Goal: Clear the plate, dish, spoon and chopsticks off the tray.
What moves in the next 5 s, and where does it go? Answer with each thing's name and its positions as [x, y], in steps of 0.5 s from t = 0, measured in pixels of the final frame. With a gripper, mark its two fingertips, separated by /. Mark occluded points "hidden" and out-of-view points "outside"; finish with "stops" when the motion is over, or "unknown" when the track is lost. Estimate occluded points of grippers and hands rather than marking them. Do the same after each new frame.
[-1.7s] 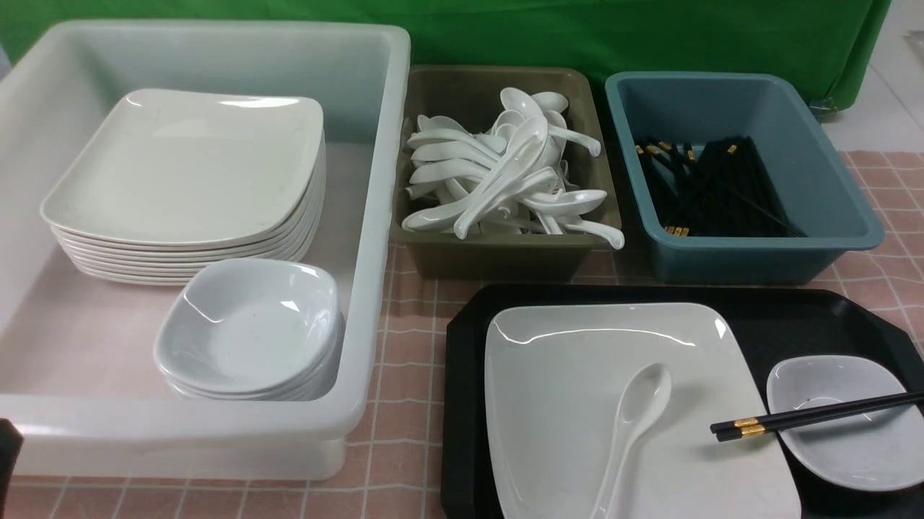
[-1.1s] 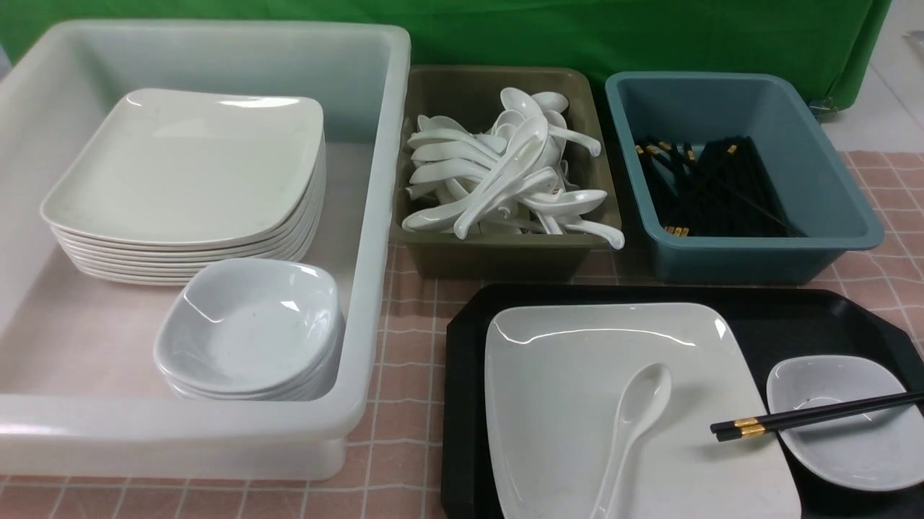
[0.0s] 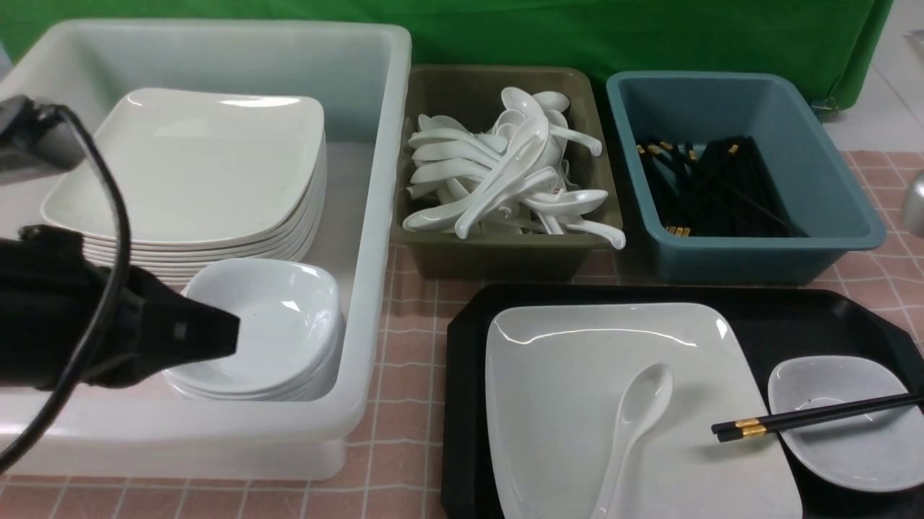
black chopsticks with gold bands: [826, 414] [826, 414] [826, 414] [826, 414] [819, 402] [840, 337] [824, 188] [786, 132] [752, 170] [739, 185] [739, 185]
white soup spoon: [631, 435] [631, 435] [631, 435] [631, 435] [631, 435] [631, 435] [631, 435] [631, 435] [631, 435] [631, 435] [643, 371]
robot's left gripper: [225, 333]/[225, 333] [448, 466]/[448, 466] [550, 430]/[550, 430] [595, 387]/[595, 388] [597, 380]/[597, 380] [602, 360]/[603, 360] [653, 91]/[654, 91] [601, 111]/[603, 111] [596, 296]/[597, 297] [598, 455]/[618, 472] [593, 455]/[625, 481]
robot's right gripper: outside [863, 398]/[887, 371] [843, 414]/[850, 371] [825, 421]/[828, 378] [829, 436]/[829, 403] [843, 405]/[843, 389] [799, 157]/[810, 142] [731, 93]/[745, 87] [716, 137]/[746, 126] [869, 144]/[872, 142] outside

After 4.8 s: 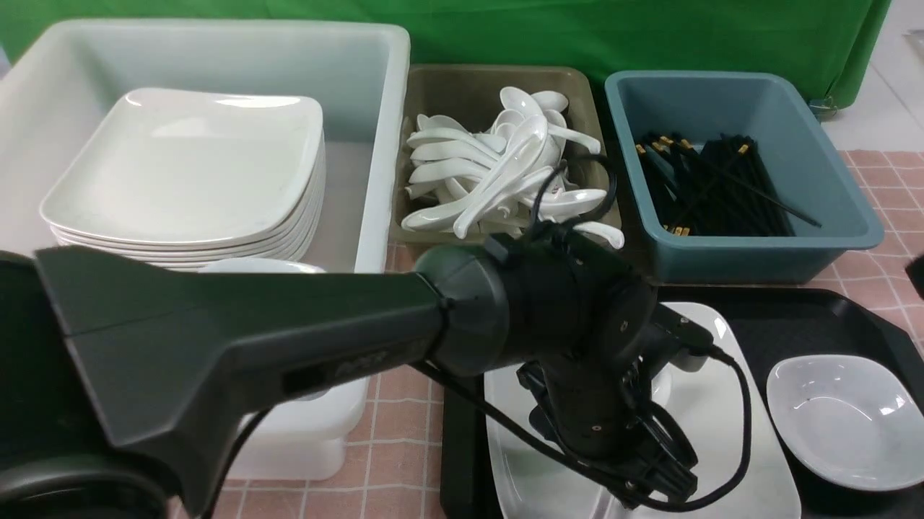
white soup spoon: [631, 435] [661, 275] [576, 110] [505, 85] [498, 127] hidden hidden hidden [491, 137] stops
small white dish: [849, 421] [849, 421] [849, 421] [849, 421] [849, 421] [849, 421] [849, 421] [858, 404] [723, 236] [552, 170] [424, 233]
robot's left gripper: [591, 454]/[638, 492] [615, 414]/[622, 419] [549, 54]/[554, 55] [472, 106]/[490, 107] [473, 136]/[484, 139] [643, 357]/[643, 357] [640, 445]/[641, 446] [650, 434]/[651, 435] [500, 238]/[501, 238] [3, 184]/[4, 184] outside
robot's right gripper: [922, 268]/outside outside [835, 147]/[839, 145] [726, 118]/[735, 113] [762, 222]/[776, 212] [861, 448]/[900, 411] [819, 490]/[859, 444] [808, 462]/[826, 439] [777, 236]/[785, 230] [301, 198]/[308, 190] [207, 324]/[239, 278]

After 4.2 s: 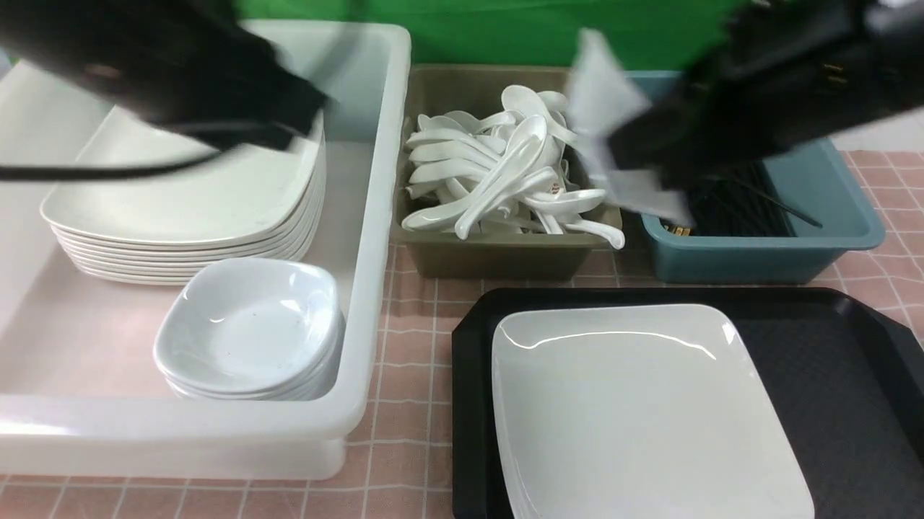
small white dish: [630, 133] [501, 196] [373, 259] [244, 321] stops
white square plate: [647, 420] [647, 420] [647, 420] [647, 420] [647, 420] [647, 420] [628, 421] [668, 395] [652, 232] [367, 68] [187, 61]
robot's left gripper: [288, 130]/[289, 131] outside outside [297, 235]/[298, 235] [467, 364]/[468, 365] [452, 346]/[453, 346] [452, 345]/[453, 346] [451, 345]/[452, 346] [334, 226]/[335, 227] outside outside
robot's right gripper: [610, 148]/[618, 142] [220, 267]/[228, 257] [203, 338]/[250, 266] [636, 191]/[639, 189] [757, 331]/[797, 332] [700, 338]/[749, 341] [686, 344]/[711, 343] [747, 285]/[754, 284] [809, 130]/[818, 129] outside outside

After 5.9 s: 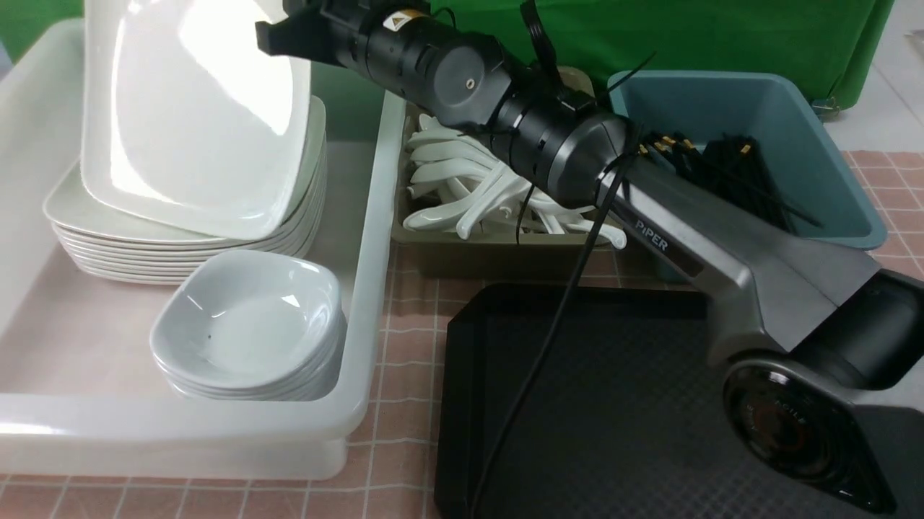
white square plate: [196, 104] [186, 135] [179, 154] [184, 153] [190, 155] stops
robot's left gripper: outside outside [56, 166]/[58, 166] [160, 264]/[161, 264] [77, 219]/[79, 219] [98, 259]/[100, 259] [81, 220]/[83, 219] outside [29, 187]/[32, 188] [51, 388]/[53, 388] [37, 385]/[40, 386]
robot's right gripper: outside outside [441, 18]/[444, 17] outside outside outside outside outside outside outside outside

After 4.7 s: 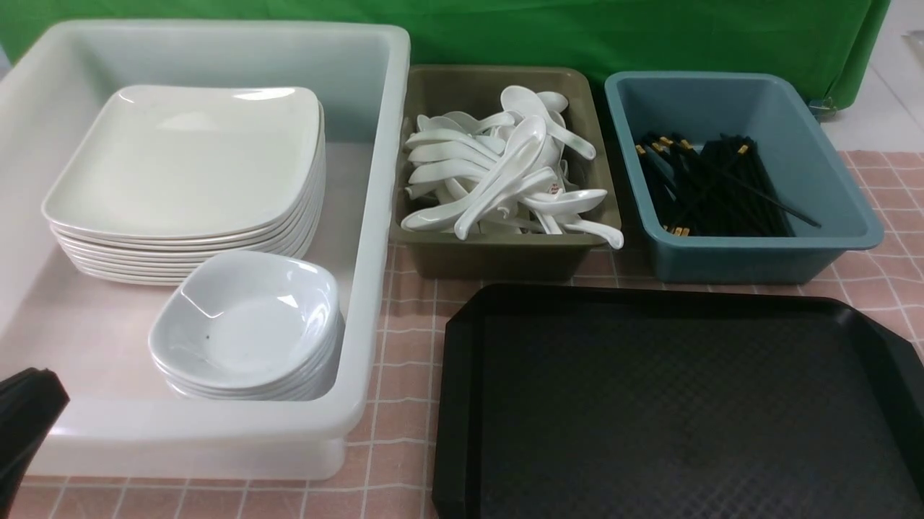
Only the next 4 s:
robot's left gripper: [49, 387]/[51, 387] [35, 385]/[38, 386] outside outside/[2, 454] stops

